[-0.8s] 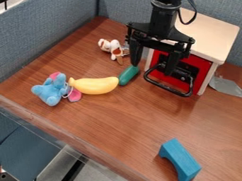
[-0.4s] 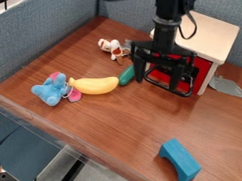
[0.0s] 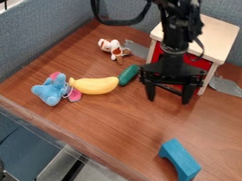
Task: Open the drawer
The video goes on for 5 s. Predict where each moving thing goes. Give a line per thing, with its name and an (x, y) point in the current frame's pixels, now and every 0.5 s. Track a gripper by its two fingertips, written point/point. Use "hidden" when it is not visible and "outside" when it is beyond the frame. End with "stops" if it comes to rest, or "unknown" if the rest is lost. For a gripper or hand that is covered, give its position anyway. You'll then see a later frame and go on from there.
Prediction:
red drawer with black handle: (183, 63) (183, 63) (183, 63) (183, 63) (183, 63) (182, 66) (179, 71) (177, 76) (175, 79) (173, 81) (172, 83)
black robot gripper: (151, 101)/(185, 104) (162, 98)/(195, 95) (154, 87)/(188, 82) (151, 91)/(180, 83) (148, 95)/(172, 84) (144, 100)/(166, 87) (140, 105)/(160, 92) (136, 110)/(154, 97) (133, 115)/(151, 101) (131, 119)/(149, 104) (130, 123)/(148, 108)

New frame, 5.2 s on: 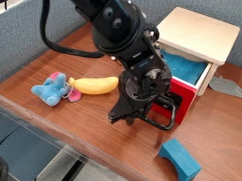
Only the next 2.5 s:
black robot gripper: (130, 124)/(148, 109) (132, 125)/(158, 115) (135, 126)/(167, 122) (144, 115)/(181, 119) (140, 104)/(178, 116) (124, 94)/(168, 109)

